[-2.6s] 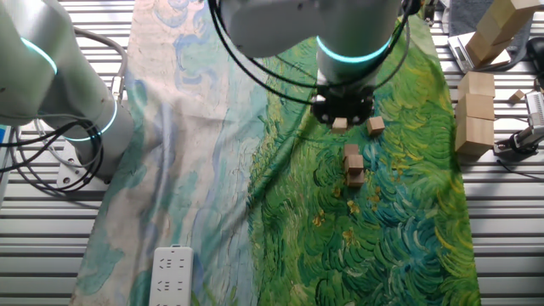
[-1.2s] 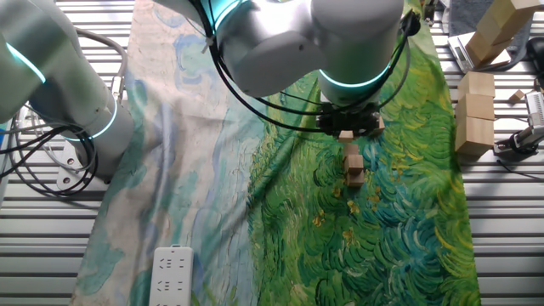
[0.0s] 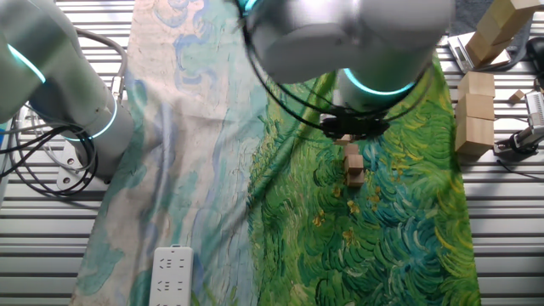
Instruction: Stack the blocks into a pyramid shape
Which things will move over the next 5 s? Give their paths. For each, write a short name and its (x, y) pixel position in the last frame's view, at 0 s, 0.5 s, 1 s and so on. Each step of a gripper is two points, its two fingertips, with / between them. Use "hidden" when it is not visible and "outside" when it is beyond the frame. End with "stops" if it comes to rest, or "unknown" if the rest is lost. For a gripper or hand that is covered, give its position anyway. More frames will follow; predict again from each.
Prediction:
small wooden cube: (343, 138) (344, 139) (350, 143) (356, 147) stops
gripper: (337, 138)/(349, 139) (336, 137)/(349, 139) (348, 145)/(360, 146) (353, 147)/(365, 148) (352, 148)/(365, 149) (352, 149)/(364, 150) stops

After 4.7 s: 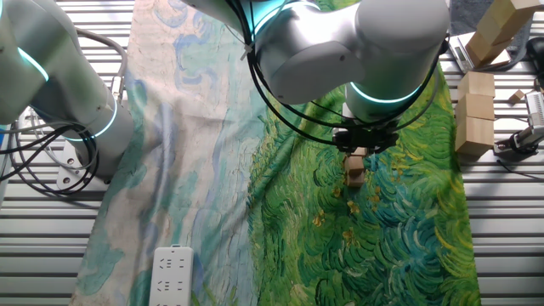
gripper: (352, 152)/(364, 153) (351, 152)/(364, 153) (348, 150)/(367, 152) (351, 142)/(370, 144) (378, 139)/(380, 140) (378, 143)/(378, 143) (378, 145)/(378, 145) (373, 148)/(373, 148) (369, 150)/(369, 150) stops

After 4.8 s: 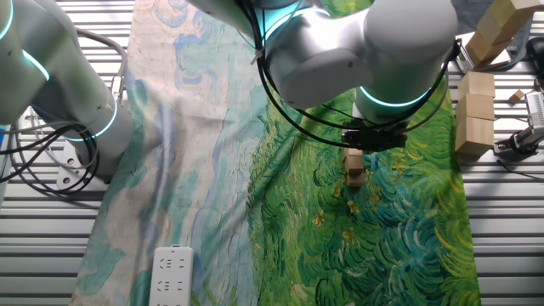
gripper: (368, 150)/(368, 150) (367, 149)/(367, 149) (369, 141)/(369, 141) (362, 134)/(362, 134) (354, 136)/(354, 136) (352, 137)/(352, 137) (352, 138)/(352, 138) (352, 139)/(352, 139) (352, 140)/(352, 140) (352, 135)/(352, 135) (358, 130)/(358, 130)

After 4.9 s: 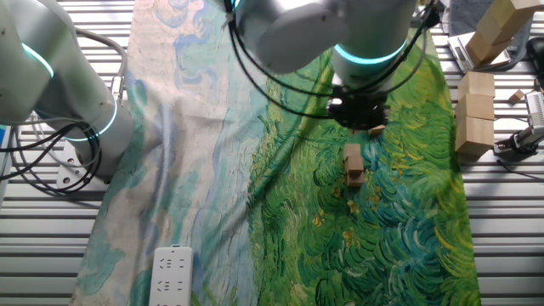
gripper: (355, 131)/(355, 131) (377, 127)/(377, 127) (394, 124)/(394, 124) (398, 116)/(398, 116) (392, 116)/(399, 116) (370, 116)/(402, 118) (361, 120)/(395, 121) (361, 123)/(388, 125) (367, 124)/(381, 125) (369, 121)/(381, 122) (362, 116)/(374, 117)

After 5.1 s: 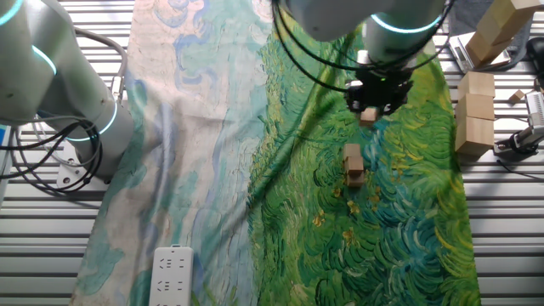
small wooden cube: (368, 116) (365, 132) (362, 147) (361, 154) (361, 155) (361, 155) (359, 155) stops
gripper: (359, 120)/(371, 121) (354, 145)/(366, 146) (356, 152)/(368, 152) (355, 152)/(368, 152) (355, 153)/(368, 153) (355, 153)/(368, 153) (353, 153)/(366, 154) (351, 153)/(364, 154) (351, 153)/(363, 154) (349, 153)/(365, 153) (338, 139)/(375, 142)

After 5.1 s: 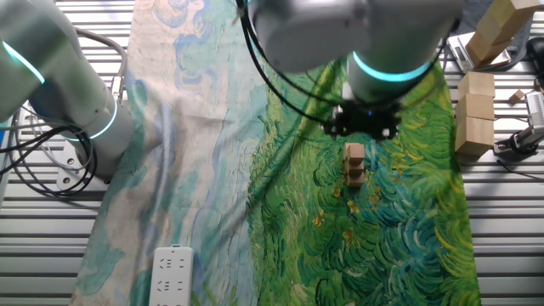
gripper: (337, 133)/(375, 137) (357, 112)/(388, 116) (368, 101)/(378, 102) (360, 91)/(360, 91) (368, 105)/(368, 105) (393, 128)/(393, 128) (397, 149)/(397, 149) (396, 156)/(396, 156) (398, 143)/(398, 143) stops

